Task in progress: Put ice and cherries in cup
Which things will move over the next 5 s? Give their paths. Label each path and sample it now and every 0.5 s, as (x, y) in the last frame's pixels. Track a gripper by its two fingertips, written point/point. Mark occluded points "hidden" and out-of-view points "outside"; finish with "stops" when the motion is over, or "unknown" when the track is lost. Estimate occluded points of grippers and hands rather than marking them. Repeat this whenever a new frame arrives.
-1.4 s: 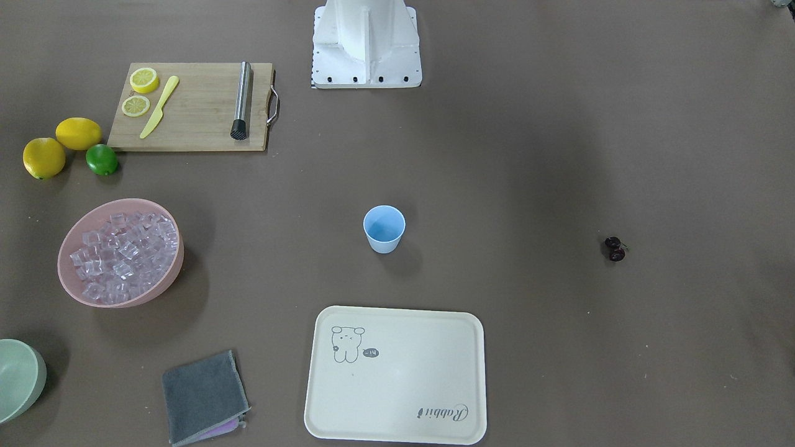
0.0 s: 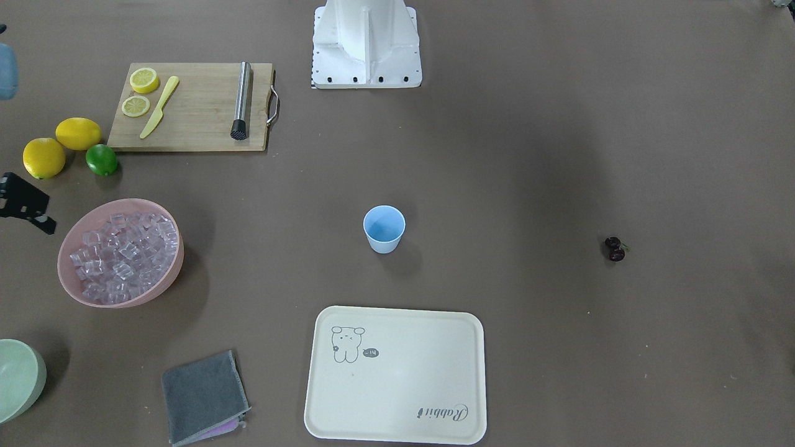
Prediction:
clear ice cube: (129, 250) (129, 250) (129, 250) (129, 250) (129, 250) (133, 249) (142, 246) (152, 243) (211, 239) (295, 235) (379, 231)
robot's right gripper: (49, 231)/outside (121, 233)/(67, 244) (142, 243)/(90, 255) (144, 250)/(94, 262) (153, 250)/(104, 260) (150, 252)/(110, 260) (143, 254)/(126, 258) (150, 251)/(132, 255) (253, 230)/(234, 233) (373, 230)/(355, 232) (393, 233)/(376, 235)

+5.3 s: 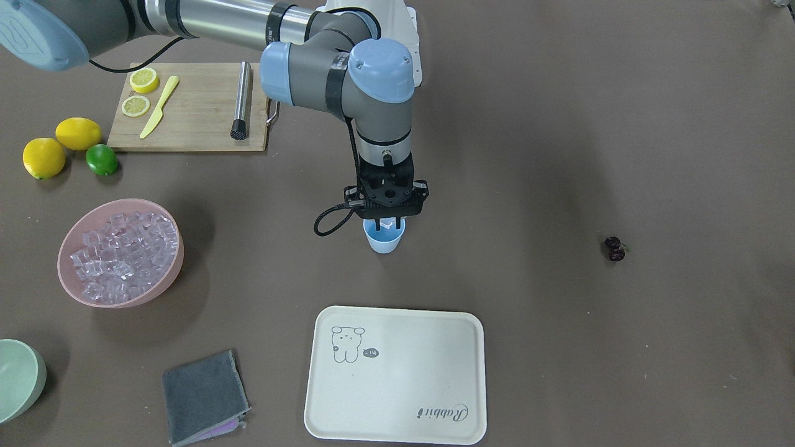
clear ice cube: (123, 268) (123, 268) (123, 268) (123, 268) (123, 268) (123, 268) (123, 268) (123, 268) (123, 268) (122, 261) (146, 251)
robot's right gripper: (397, 228)/(380, 229) (400, 227)/(374, 230) (388, 230)/(335, 235) (232, 238)/(178, 256) (162, 256)/(113, 282) (149, 259)/(101, 287) (145, 259)/(98, 284) (148, 261)/(103, 284) (145, 261)/(105, 282) (138, 266)/(116, 277) (136, 249)/(124, 255)

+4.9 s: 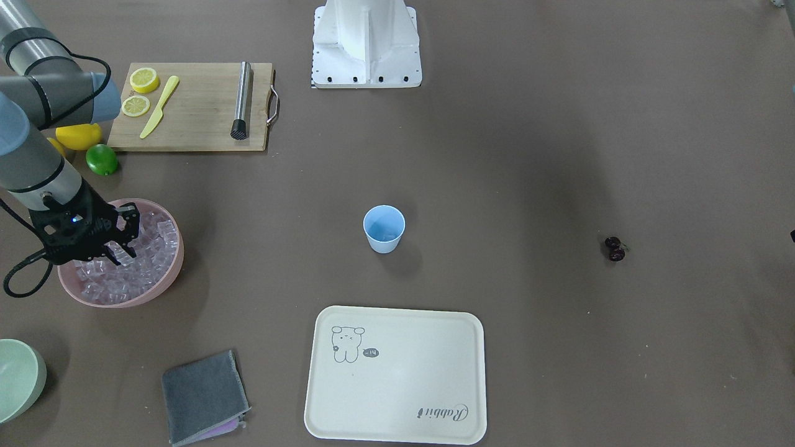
clear ice cube: (121, 253) (243, 240) (366, 227) (388, 225) (389, 227) stops
robot's left gripper: outside outside outside outside outside/(794, 239) outside/(794, 240) outside/(794, 241) outside/(774, 245) outside/(767, 246) stops
robot's right gripper: (134, 258)/(122, 264) (232, 234)/(220, 239) (381, 229)/(368, 231) (401, 224)/(390, 226) (395, 226)/(382, 228) (393, 229)/(348, 237) (240, 244)/(188, 259) (151, 253)/(100, 270) (123, 262)/(71, 278) (124, 257)/(73, 273) (130, 259)/(83, 273)

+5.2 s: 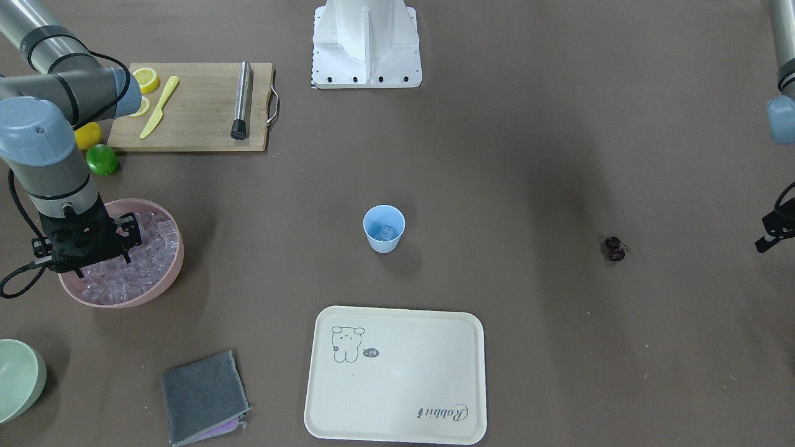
clear ice cube: (96, 268) (96, 268) (96, 268) (96, 269) (98, 270) (99, 272) (101, 264) (104, 255) (116, 246) (211, 232) (306, 218)
robot's left gripper: outside/(762, 248) outside/(760, 249) outside/(758, 249) outside/(757, 249) outside/(756, 250) outside/(753, 257) outside/(749, 262) outside/(747, 262) outside/(747, 262) outside/(745, 261) (790, 275)/(738, 261)
robot's right gripper: (128, 261)/(84, 275) (121, 266)/(78, 279) (117, 270)/(76, 281) (112, 272)/(76, 282) (113, 274)/(83, 282) (113, 276)/(90, 282) (106, 277)/(91, 281) (104, 273)/(89, 276) (119, 253)/(104, 256) (228, 247)/(213, 250) (340, 225)/(327, 227)

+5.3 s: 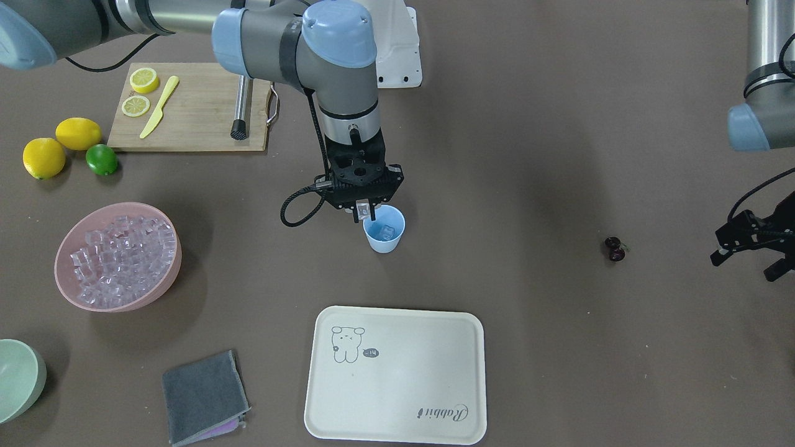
clear ice cube: (363, 210) (386, 214) (391, 220) (388, 226) stops
dark cherries: (615, 248) (615, 248) (615, 248) (615, 248) (615, 248) (615, 248) (615, 248) (613, 249) (606, 249) (599, 250) (550, 248)
robot's left gripper: (768, 276)/(717, 261) (757, 275)/(707, 261) (757, 275)/(707, 260) (745, 273)/(695, 257) (684, 271)/(637, 254) (658, 262)/(615, 249) (645, 259)/(603, 246) (641, 258)/(602, 247) (631, 258)/(609, 251) (617, 257)/(610, 255) (566, 257)/(558, 255)
robot's right gripper: (371, 219)/(358, 221) (401, 225)/(388, 227) (399, 225)/(386, 228) (398, 223)/(354, 231) (215, 221)/(157, 237) outside outside outside outside stops

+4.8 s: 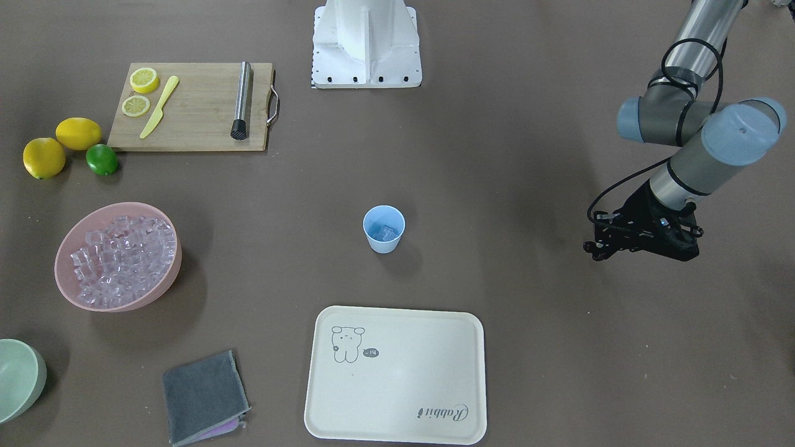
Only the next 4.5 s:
dark cherries: (595, 251) (502, 244) (431, 237) (389, 231) (384, 229) stops
robot's left gripper: (603, 255)/(595, 253) (500, 250)/(493, 248) (413, 236)/(406, 234) (378, 230)/(371, 228) (381, 232)/(374, 229) (400, 231)/(362, 219) (528, 239)/(480, 230) (783, 254)/(721, 245) outside outside

